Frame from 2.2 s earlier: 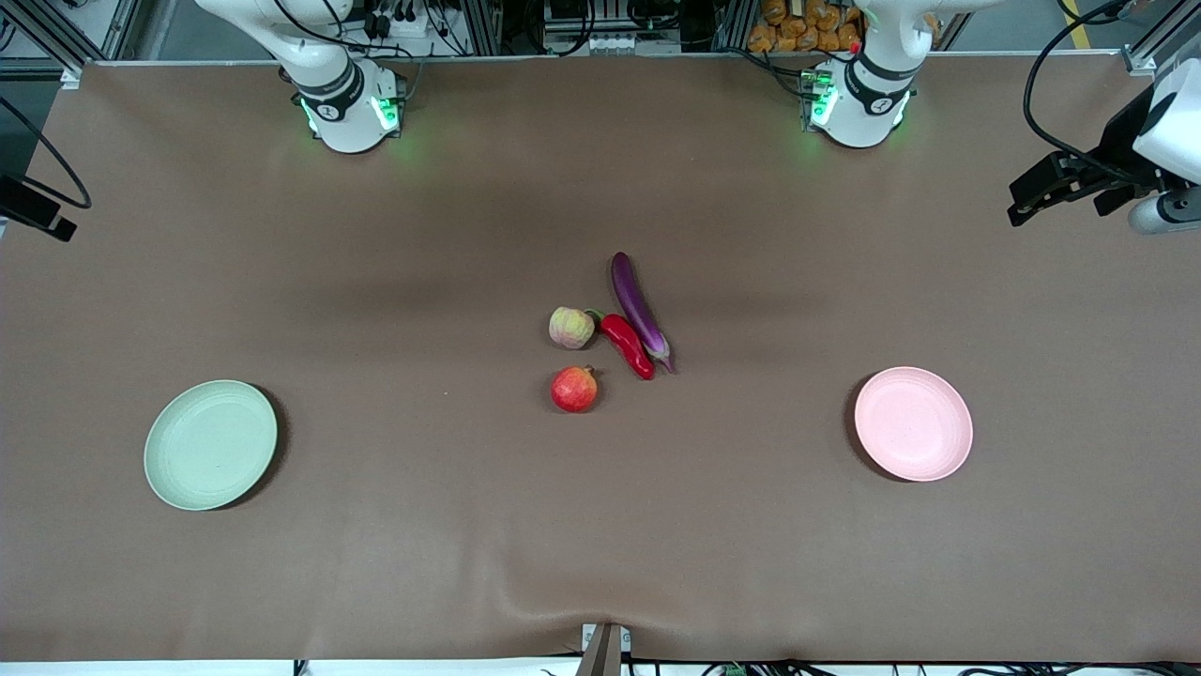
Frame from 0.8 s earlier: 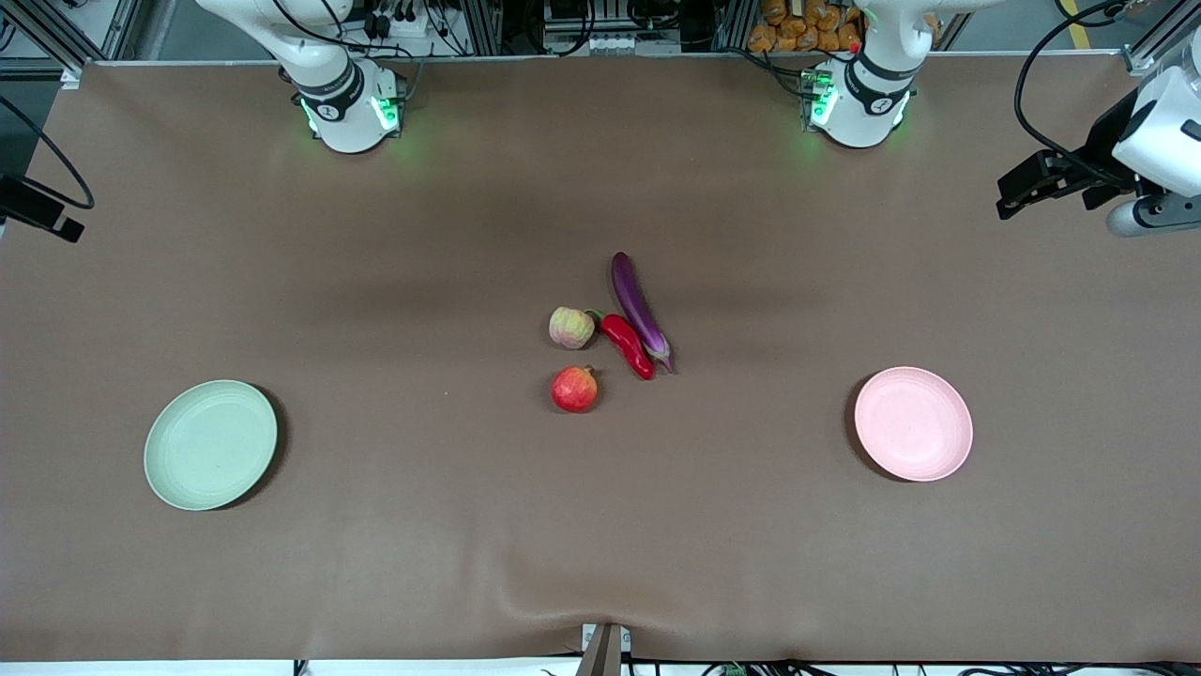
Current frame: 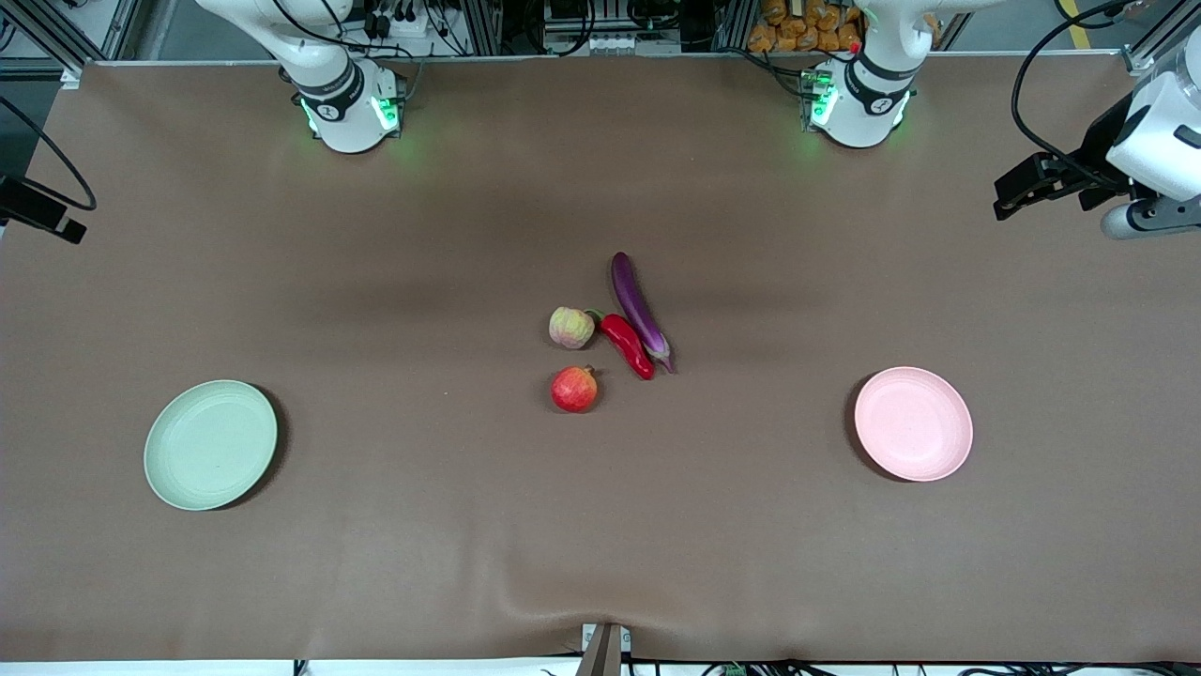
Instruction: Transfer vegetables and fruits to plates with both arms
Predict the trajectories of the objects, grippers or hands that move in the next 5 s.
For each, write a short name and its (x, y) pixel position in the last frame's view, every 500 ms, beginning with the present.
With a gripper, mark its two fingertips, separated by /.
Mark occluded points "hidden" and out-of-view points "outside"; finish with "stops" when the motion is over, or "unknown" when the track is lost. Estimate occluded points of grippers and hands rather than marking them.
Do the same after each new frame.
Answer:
purple eggplant: (640, 310) (640, 310) (640, 310) (640, 310) (640, 310) (640, 310) (640, 310) (718, 336) (811, 367) (900, 396) (938, 394)
robot's left gripper: (999, 214)/(1077, 204) (988, 217)/(1064, 207) (850, 245)/(916, 230) (688, 246)/(741, 228) (626, 257)/(673, 241) (607, 283)/(650, 266) (610, 297)/(640, 285) (661, 317)/(679, 307) (773, 359)/(794, 350) (876, 373)/(898, 369) (914, 370)/(936, 367)
robot's right gripper: (12, 220)/(81, 236) (12, 220)/(81, 236) (13, 220)/(82, 236) (14, 220)/(82, 236) (14, 220)/(82, 236) (14, 220)/(82, 236) (14, 220)/(82, 236) (14, 220)/(82, 236) (19, 221)/(88, 236) (139, 250)/(211, 251) (250, 293)/(318, 284)

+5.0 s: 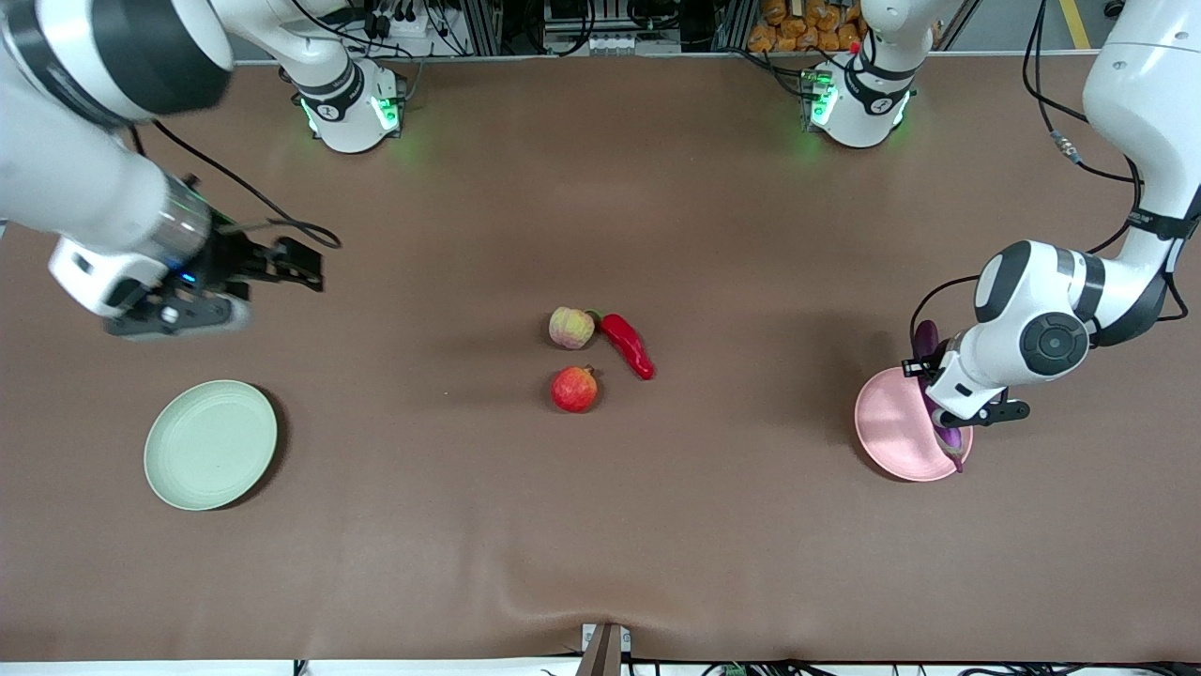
pale yellow-green peach: (570, 329) (570, 329) (570, 329) (570, 329) (570, 329) (570, 329) (505, 338) (349, 355) (238, 385) (196, 413) (201, 411)
robot's left gripper: (914, 370)/(936, 367) (905, 371)/(925, 368) (901, 380)/(950, 372) (894, 381)/(950, 372) (890, 379)/(950, 367) (795, 361)/(851, 341) (712, 356)/(763, 334) (641, 360)/(687, 332) (611, 359)/(649, 329) (611, 354)/(642, 326) (622, 353)/(635, 341)
robot's right gripper: (250, 293)/(318, 284) (353, 357)/(410, 354) (465, 350)/(519, 355) (518, 329)/(569, 335) (538, 319)/(586, 327) (554, 315)/(592, 324) (517, 323)/(557, 333) (322, 349)/(365, 350) (168, 374)/(210, 372) (171, 408)/(212, 406) (170, 412)/(220, 407)

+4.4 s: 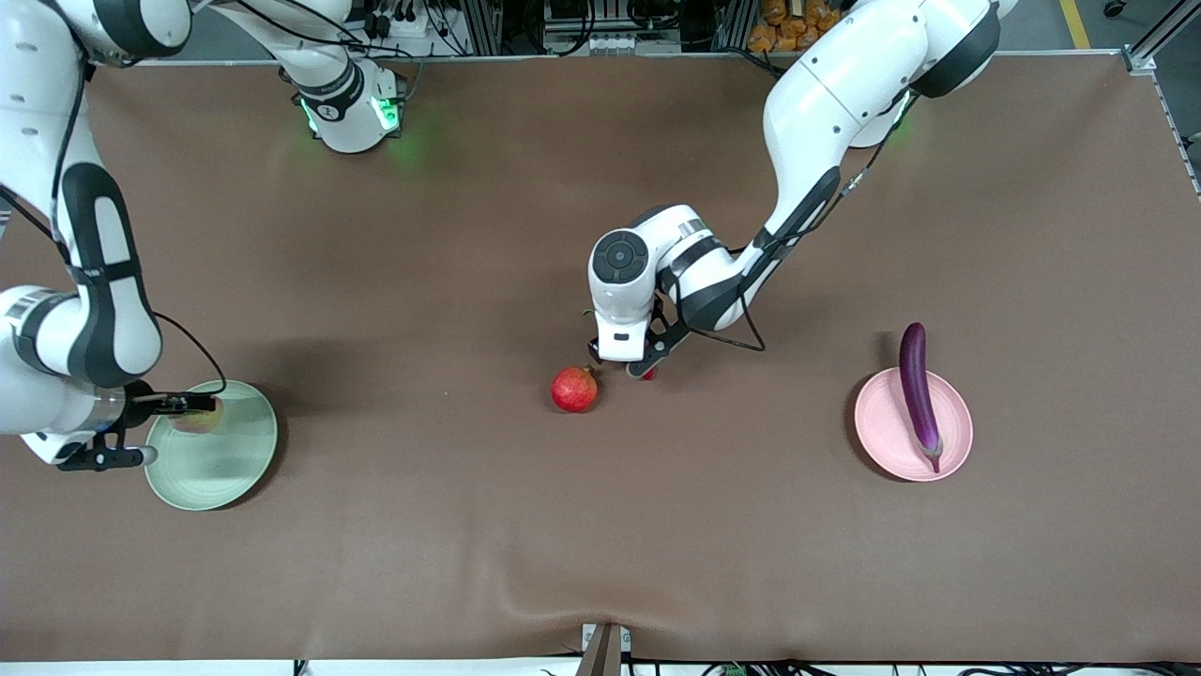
red chili pepper: (627, 346) hidden hidden hidden (854, 401) (894, 416) stops
red pomegranate: (574, 389) (574, 389) (574, 389) (574, 389) (574, 389) (574, 389) (573, 389) (569, 390) (474, 397) (351, 412) (220, 436)
robot's left gripper: (609, 354)/(642, 326) (621, 349)/(634, 337) (660, 385)/(674, 373) (759, 402)/(776, 392) (852, 409)/(869, 400) (891, 422)/(908, 415) (890, 431)/(929, 416) (939, 436)/(999, 414) (966, 350)/(1038, 331) (1015, 262)/(1099, 253) (1030, 215)/(1109, 206)
robot's right gripper: (167, 407)/(207, 404) (168, 413)/(217, 409) (182, 404)/(236, 398) (318, 386)/(370, 399) (490, 385)/(534, 414) (547, 385)/(587, 413) (554, 368)/(595, 393) (556, 372)/(589, 392) (491, 376)/(526, 398) (318, 399)/(360, 409) (188, 427)/(228, 422)

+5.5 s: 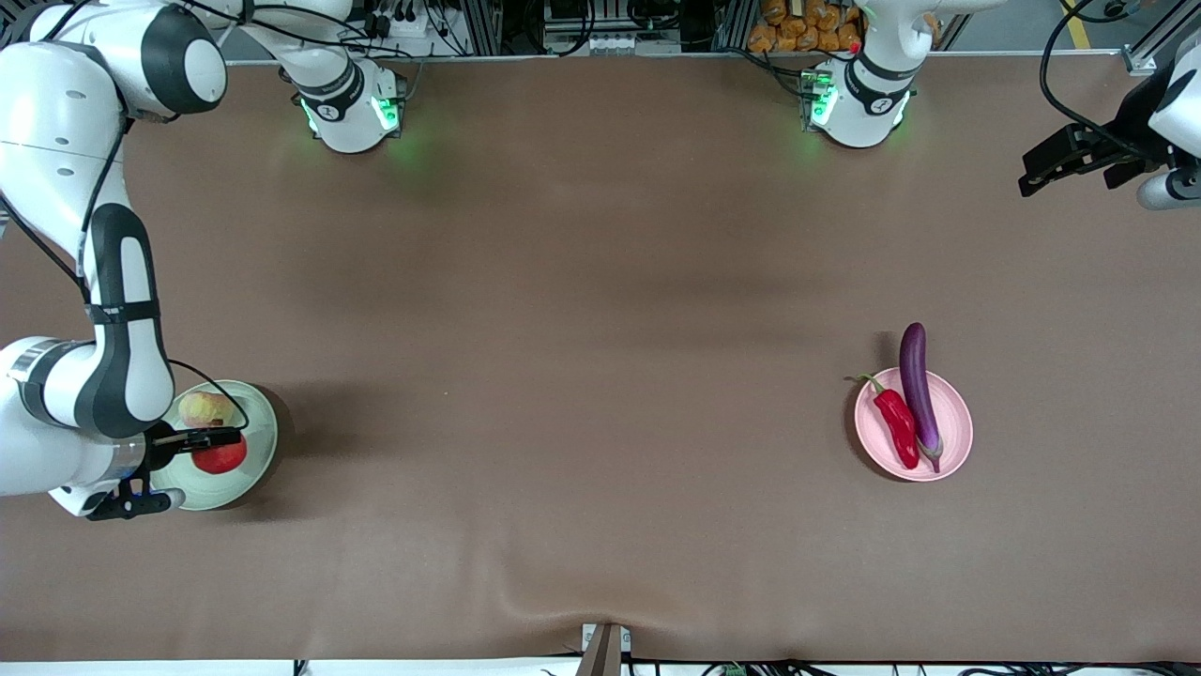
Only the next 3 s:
red pomegranate: (220, 451) (233, 445) (241, 440) stops
robot's left gripper: (1024, 191)/(1102, 183) (1013, 188)/(1092, 181) (1012, 185)/(1092, 179) (1026, 180)/(1110, 171) (1032, 176)/(1116, 168) stops
robot's right gripper: (192, 442)/(234, 436) (192, 441)/(241, 434) (160, 430)/(214, 418) (28, 338)/(104, 329) outside/(76, 254) (14, 242)/(99, 234) outside/(71, 216)

